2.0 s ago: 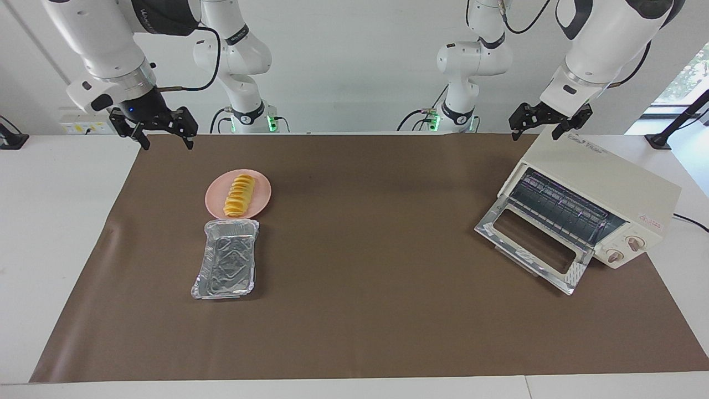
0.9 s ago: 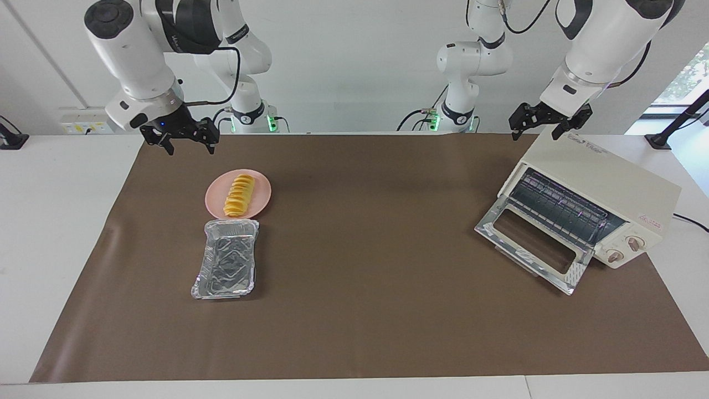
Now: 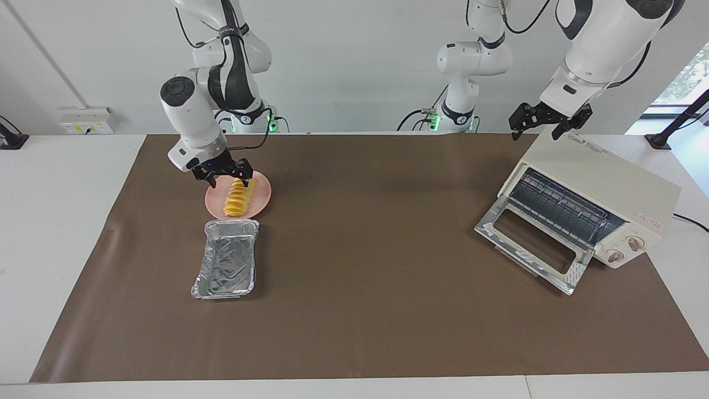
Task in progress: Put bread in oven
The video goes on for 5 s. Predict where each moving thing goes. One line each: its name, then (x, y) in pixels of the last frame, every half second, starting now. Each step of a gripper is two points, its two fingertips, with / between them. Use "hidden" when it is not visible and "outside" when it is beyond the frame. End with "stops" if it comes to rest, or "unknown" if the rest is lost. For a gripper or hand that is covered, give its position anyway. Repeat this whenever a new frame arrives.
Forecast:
yellow ridged bread loaf: (239, 195) (239, 195) (244, 195) (238, 187) (223, 192) (213, 233) (226, 261) (232, 264) stops
robot's right gripper: (216, 186)/(246, 186) (227, 199)/(255, 198) (238, 201)/(250, 201) (238, 193)/(243, 192) (211, 194)/(216, 194) (207, 239)/(212, 239) (219, 267)/(226, 267) (224, 268)/(235, 266) (200, 264)/(234, 261) (180, 263)/(214, 261) (184, 263)/(216, 261)

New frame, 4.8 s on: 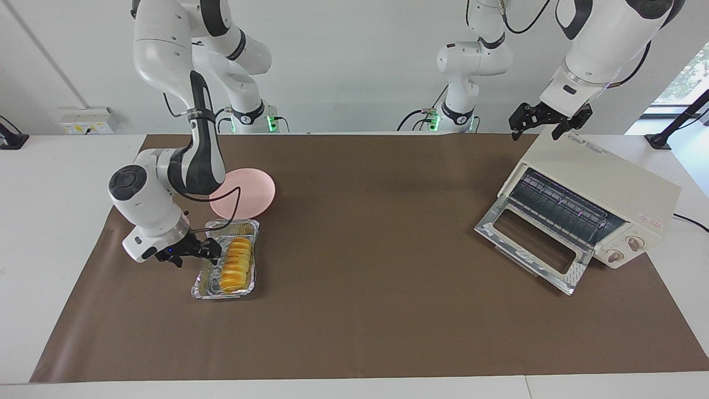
yellow ridged bread loaf: (236, 265) (236, 265) (232, 265) (282, 260) (333, 254) (367, 251) (374, 256) stops
aluminium foil tray: (227, 259) (227, 259) (222, 259) (274, 254) (327, 248) (362, 244) (370, 249) stops
robot's left gripper: (518, 137)/(555, 136) (518, 137)/(555, 136) (518, 137)/(555, 136) (518, 137)/(555, 136) (518, 137)/(555, 136) (518, 137)/(555, 136) (517, 137)/(555, 136) (514, 136)/(551, 136) (513, 134)/(550, 133) (500, 148)/(538, 150) (405, 203)/(442, 204)
robot's right gripper: (181, 264)/(214, 262) (191, 263)/(211, 262) (202, 263)/(202, 263) (237, 263)/(238, 263) (305, 249)/(306, 249) (345, 247)/(346, 247) (345, 252)/(345, 252) (334, 251)/(355, 248) (286, 218)/(322, 216) (191, 171)/(230, 169) (156, 161)/(194, 162)

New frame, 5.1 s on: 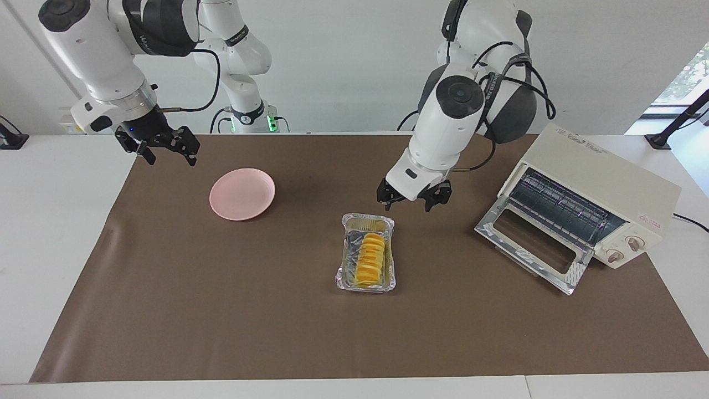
yellow ridged bread loaf: (371, 259) (371, 259) (371, 259) (371, 259) (371, 259) (369, 259) (399, 259) (462, 255) (525, 244) (538, 231) (543, 222)
aluminium foil tray: (367, 253) (367, 253) (367, 253) (367, 253) (367, 253) (366, 254) (399, 255) (460, 253) (521, 243) (536, 231) (541, 222)
robot's left gripper: (388, 209)/(425, 210) (336, 229)/(369, 230) (332, 234)/(362, 235) (331, 236)/(356, 237) (335, 236)/(348, 236) (343, 237)/(344, 237) (369, 238)/(369, 238) (426, 247)/(426, 246) (484, 240)/(485, 239) (499, 235)/(499, 234) (502, 226)/(502, 225)

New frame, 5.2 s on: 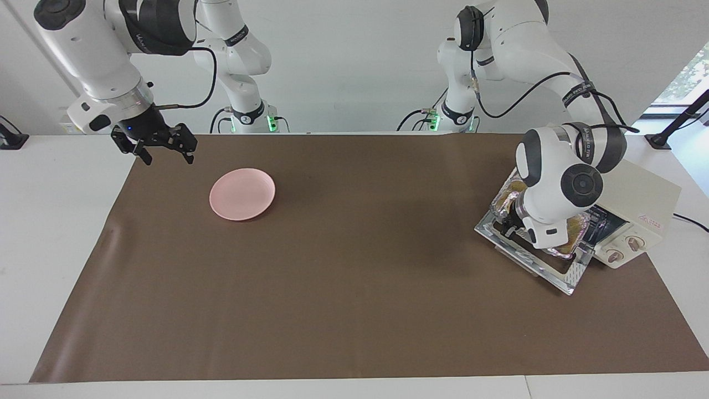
yellow ridged bread loaf: (545, 218) (554, 211) (559, 207) stops
aluminium foil tray: (543, 218) (552, 211) (557, 207) stops
robot's left gripper: (507, 223)/(507, 222) (519, 217)/(520, 216) (528, 212)/(528, 212) (532, 210)/(532, 209) (531, 209)/(532, 209) (528, 216)/(539, 201) (530, 223)/(549, 200) (536, 198)/(566, 184) (545, 154)/(578, 147) (539, 148)/(573, 144) (528, 151)/(564, 149)

